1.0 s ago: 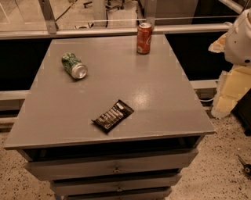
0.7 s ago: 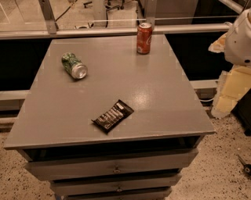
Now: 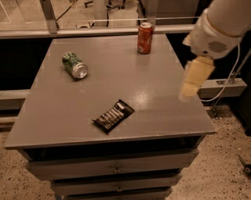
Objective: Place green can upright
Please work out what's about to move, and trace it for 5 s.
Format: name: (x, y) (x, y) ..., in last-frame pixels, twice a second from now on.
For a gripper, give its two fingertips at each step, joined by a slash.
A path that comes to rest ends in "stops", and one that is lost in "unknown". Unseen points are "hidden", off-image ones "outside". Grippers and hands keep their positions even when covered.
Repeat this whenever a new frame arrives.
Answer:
green can: (74, 66) (74, 66) (74, 66) (74, 66) (74, 66) (74, 66) (74, 66) (74, 66) (74, 66) (73, 64) (73, 57)
robot gripper: (184, 99)/(184, 42) (154, 88)/(159, 40) (131, 79)/(140, 38) (111, 71)/(123, 35) (93, 70)/(108, 36) (77, 72)/(94, 40) (67, 73)/(86, 44) (60, 74)/(82, 48) (58, 75)/(85, 52) (63, 72)/(79, 55) (64, 63)/(77, 49)

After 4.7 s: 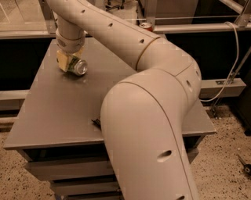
green can: (72, 64) (74, 53) (75, 43) (83, 40) (93, 43) (98, 51) (104, 60) (110, 68) (112, 73) (114, 74) (115, 75)
robot gripper: (64, 71)/(77, 57) (65, 60)/(76, 46) (65, 48)/(75, 35) (73, 46)/(82, 32) (84, 49)/(91, 34) (91, 58)/(96, 42) (98, 67)/(102, 50) (104, 76)/(107, 58) (107, 80)/(110, 63) (112, 84)/(114, 64) (123, 90)/(124, 61)

